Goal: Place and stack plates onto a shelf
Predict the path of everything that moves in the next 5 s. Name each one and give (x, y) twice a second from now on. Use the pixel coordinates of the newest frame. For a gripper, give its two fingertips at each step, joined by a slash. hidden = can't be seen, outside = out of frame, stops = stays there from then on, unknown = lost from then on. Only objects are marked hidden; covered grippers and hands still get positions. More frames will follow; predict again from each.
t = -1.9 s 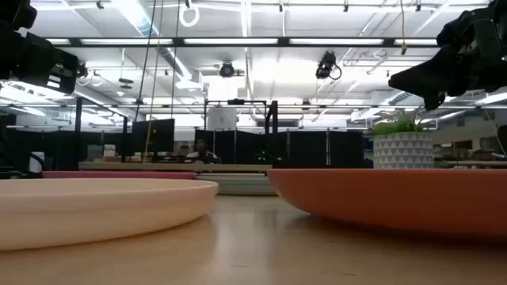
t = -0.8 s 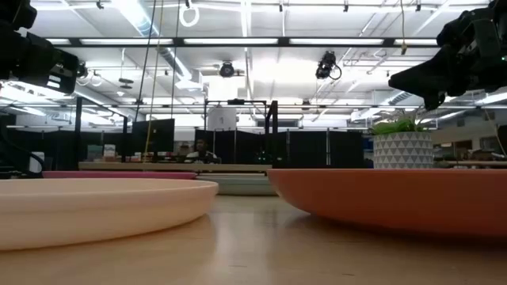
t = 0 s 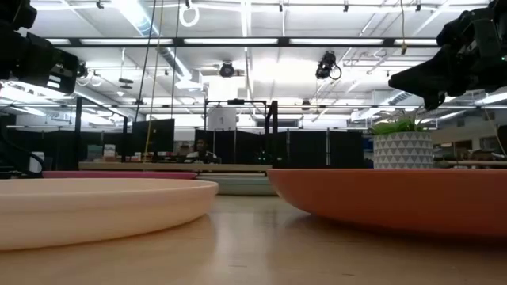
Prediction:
blue plate: hidden hidden hidden hidden hidden hidden hidden hidden hidden (434, 162) (369, 120)
robot's left gripper: (58, 59)/(28, 47) (62, 13)/outside outside outside outside outside outside (125, 36)/(119, 29) (133, 42)/(130, 35) stops
robot's right gripper: (389, 82)/(387, 85) (389, 81)/(387, 85) (389, 80)/(387, 84) (391, 32)/(389, 37) (378, 72)/(376, 75) (384, 128)/(384, 129) (456, 159)/(450, 156) (469, 178)/(459, 170) (463, 181)/(461, 180) (447, 157)/(447, 157) (379, 100)/(379, 101)

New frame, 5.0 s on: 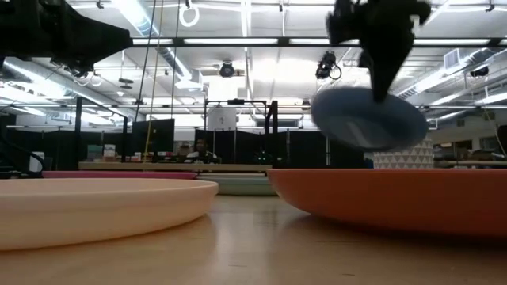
blue plate: (369, 120) (300, 121) (230, 122) (217, 127) (222, 136) (228, 143) (230, 150) (228, 154) stops
robot's left gripper: (133, 43)/(130, 36) (134, 46)/(130, 38) (131, 45)/(126, 36) (126, 40)/(120, 31) stops
robot's right gripper: (379, 100)/(379, 101) (329, 95)/(328, 96) (266, 115)/(265, 115) (249, 127)/(249, 127) (246, 131)/(245, 130) (255, 144)/(254, 143) (256, 146)/(256, 146) (258, 142)/(255, 140) (277, 132)/(274, 132) (319, 156)/(318, 155) (341, 176)/(343, 171)

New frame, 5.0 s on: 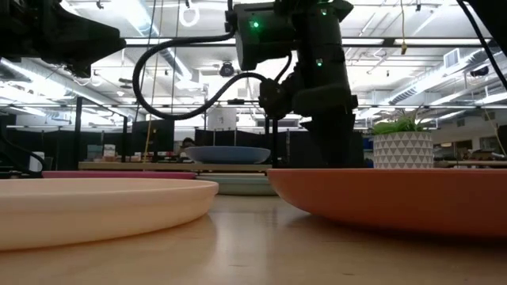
dark green plate: hidden hidden hidden (348, 170) (338, 149) (308, 131) (277, 113) (252, 109) (228, 108) (204, 108) (209, 113)
pale green plate: (244, 184) (244, 184) (235, 184) (227, 184) stops
dark pink plate: (119, 182) (119, 182) (100, 182) (84, 182) stops
robot's right gripper: (341, 176)/(343, 171) (334, 176)/(336, 173) (343, 171)/(343, 171) (346, 160)/(346, 160) (348, 126)/(348, 126) (360, 91)/(360, 91) (339, 88)/(339, 88) (302, 85)/(302, 85) (272, 93)/(272, 93) (254, 102)/(254, 102) (252, 111)/(252, 111)

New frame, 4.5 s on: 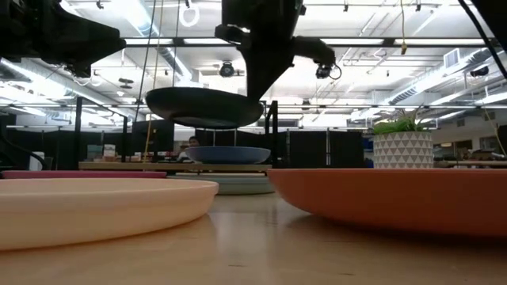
dark green plate: (204, 108) (209, 113) (214, 119) (219, 124) (225, 136) (226, 142) (225, 147) stops
robot's left gripper: (126, 43)/(120, 34) (126, 43)/(120, 34) (126, 43)/(120, 34) (126, 43)/(120, 34) (126, 43)/(120, 34) (126, 43)/(120, 34) (126, 43)/(120, 34) (125, 63)/(119, 58) (135, 70)/(131, 64) (150, 71)/(146, 66) (172, 90)/(170, 83)
robot's right gripper: (254, 102)/(254, 102) (252, 111)/(252, 111) (251, 117)/(250, 117) (249, 120)/(249, 120) (256, 137)/(256, 137) (258, 138)/(258, 138) (256, 131)/(250, 128) (256, 121)/(253, 121) (245, 130)/(243, 129) (255, 128)/(254, 127) (267, 112)/(267, 111)

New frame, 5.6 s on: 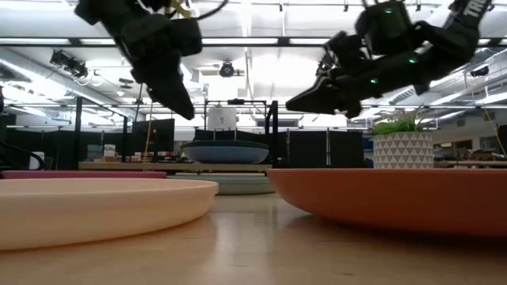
pale green plate: (227, 184) (227, 184) (227, 184) (226, 184) (224, 174) (218, 132) (183, 95) (146, 106) (135, 133) (132, 148) (133, 154)
robot's left gripper: (194, 119)/(194, 114) (214, 139)/(212, 136) (217, 170)/(214, 173) (205, 191)/(202, 194) (209, 184)/(208, 184) (223, 104)/(222, 104) (172, 67)/(172, 67) (143, 102)/(143, 102) (134, 135)/(134, 136) (136, 151)/(136, 151) (144, 154)/(144, 154)
robot's right gripper: (285, 107)/(285, 106) (310, 84)/(309, 83) (311, 88)/(310, 88) stops

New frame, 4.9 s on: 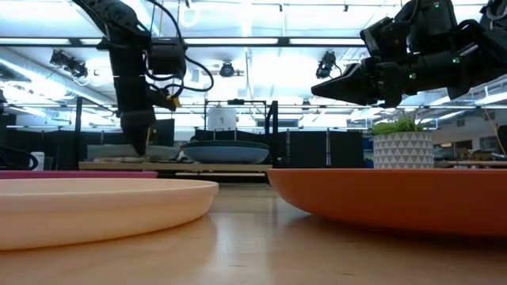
dark pink plate: (74, 182) (74, 182) (74, 182) (74, 182) (74, 182) (74, 182) (69, 182) (124, 149) (180, 116) (219, 104) (222, 124)
robot's left gripper: (142, 154)/(142, 154) (144, 153)/(145, 154) (149, 145)/(151, 148) (185, 123)/(186, 119) (166, 124)/(172, 113) (127, 179)/(136, 179) (119, 185)/(122, 185) (177, 107)/(177, 106) (211, 75)/(212, 74) (211, 95)/(210, 95) (214, 116)/(214, 117)
robot's right gripper: (312, 92)/(310, 91) (312, 92)/(310, 91) (312, 92)/(310, 91) (311, 89)/(310, 88) (308, 82)/(308, 81) (308, 78)/(307, 77) (308, 78)/(307, 77) (308, 79)/(307, 78) (308, 80)/(307, 79) stops

